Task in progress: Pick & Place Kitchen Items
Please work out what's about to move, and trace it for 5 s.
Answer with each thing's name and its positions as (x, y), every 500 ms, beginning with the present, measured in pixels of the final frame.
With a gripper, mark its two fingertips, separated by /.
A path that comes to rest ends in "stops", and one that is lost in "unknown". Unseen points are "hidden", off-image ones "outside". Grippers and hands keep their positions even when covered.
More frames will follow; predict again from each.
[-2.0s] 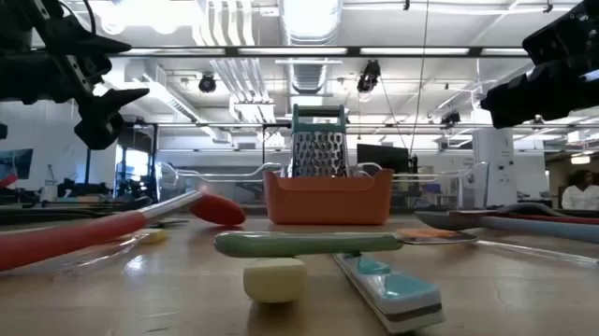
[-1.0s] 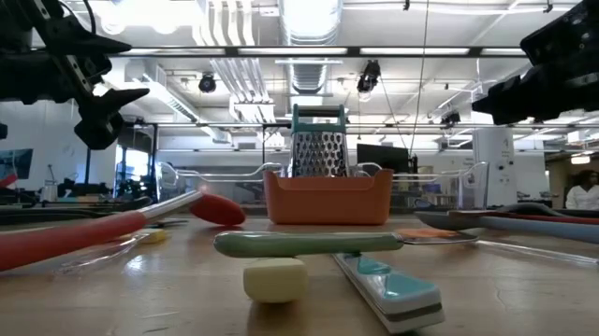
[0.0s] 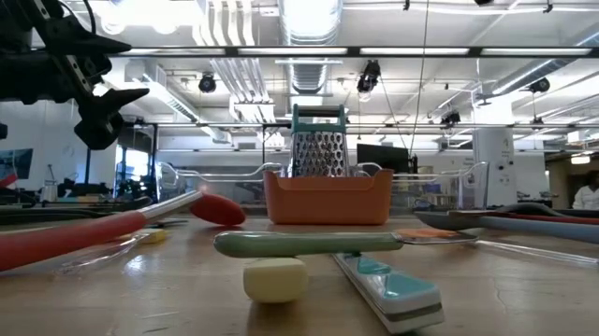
thin dark metal utensil: (513, 216) (513, 216) (513, 216) (513, 216) (513, 216) (513, 216) (500, 213) (466, 168) (387, 100) (329, 92) (299, 128)
robot's right gripper: outside (495, 51)/(495, 51) (483, 99)/(481, 100) (497, 158)/(475, 165) (513, 208)/(490, 209) (500, 220)/(483, 219) (500, 227)/(494, 227) (481, 193)/(478, 193) (376, 100)/(375, 101) (323, 99)/(323, 100) (296, 136)/(296, 136)

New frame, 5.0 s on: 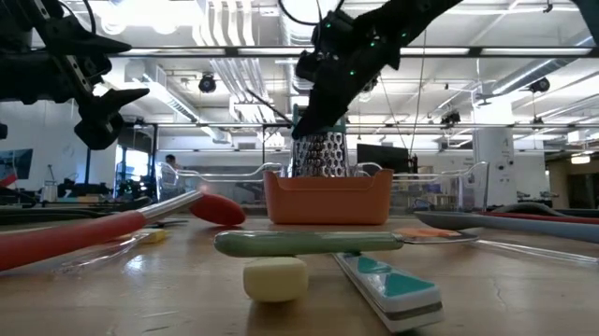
thin dark metal utensil: (299, 128) (306, 154) (308, 169) (306, 186) stops
robot's right gripper: (296, 136)/(296, 136) (309, 163)/(308, 164) (309, 173)/(309, 173) (311, 200)/(310, 200) (309, 194)/(308, 194) (322, 146)/(322, 150) (414, 108)/(416, 113) (510, 112)/(515, 115) (540, 151)/(556, 155) (431, 143)/(447, 155) (509, 175)/(522, 173)

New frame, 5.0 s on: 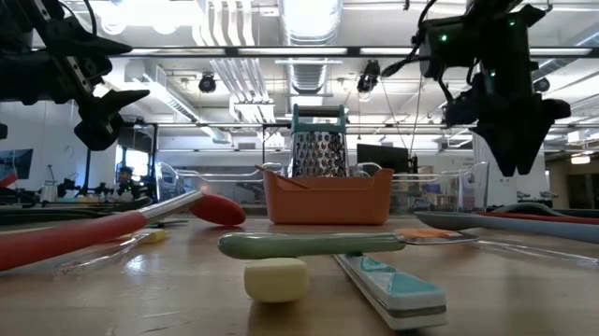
red silicone spoon: (560, 220) (560, 220) (560, 220) (555, 211) (542, 187) (520, 125) (466, 77) (437, 88) (424, 129) (421, 147) (416, 156)
robot's right gripper: (509, 175)/(522, 173) (537, 180)/(550, 179) (540, 227)/(551, 225) (551, 239)/(554, 238) (525, 205)/(528, 206) (483, 129)/(486, 130) (431, 68)/(432, 68) (417, 90)/(416, 89) (415, 133)/(413, 133) (412, 153)/(411, 152) (410, 160)/(408, 160)

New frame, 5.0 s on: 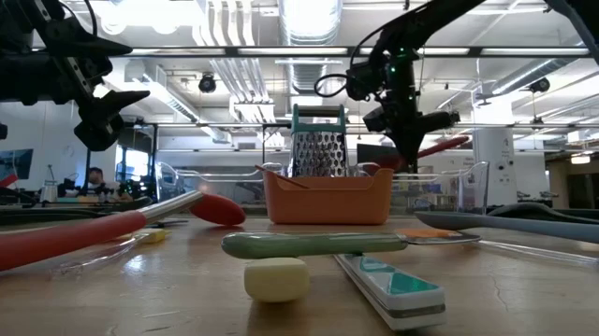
red silicone spoon: (416, 156) (420, 169) (420, 177) (419, 184) (417, 190) stops
robot's left gripper: (146, 106)/(132, 67) (146, 106)/(132, 67) (146, 106)/(132, 67) (146, 106)/(132, 67) (146, 106)/(132, 67) (146, 106)/(132, 67) (147, 91)/(135, 48) (148, 91)/(135, 49) (148, 91)/(136, 49) (140, 89)/(126, 45) (129, 85)/(111, 37)
robot's right gripper: (410, 160)/(408, 160) (410, 176)/(408, 175) (413, 190)/(411, 189) (405, 179)/(398, 175) (417, 140)/(412, 138) (399, 78)/(399, 82) outside/(433, 2) outside outside outside outside

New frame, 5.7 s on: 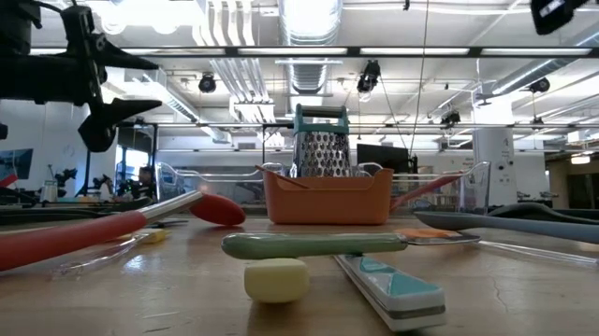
robot's left gripper: (161, 110)/(160, 78) (162, 93)/(155, 58) (168, 18)/outside (180, 42)/(176, 1) (160, 88)/(171, 57) (130, 135)/(125, 123) (112, 151)/(95, 142) (112, 176)/(90, 174) (100, 195)/(73, 197) (110, 202)/(89, 203) (115, 216)/(92, 223)
robot's right gripper: outside (529, 8)/(529, 8) stops

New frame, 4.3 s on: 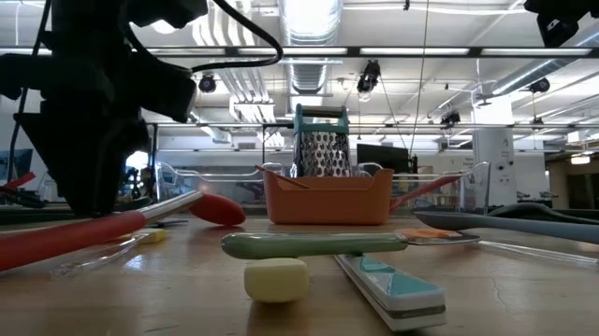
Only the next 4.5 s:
pink spatula with clear handle: (58, 246) (58, 246) (58, 246) (54, 242) (52, 213) (86, 150) (119, 87) (203, 98) (223, 125) (226, 152)
robot's left gripper: (105, 202)/(84, 202) (113, 206)/(91, 210) (113, 229)/(89, 238) (104, 232)/(93, 237) (98, 217)/(96, 217) (92, 139)/(90, 138) (178, 90)/(178, 89) (236, 90)/(236, 90) (247, 126)/(247, 126) (248, 154)/(248, 154)

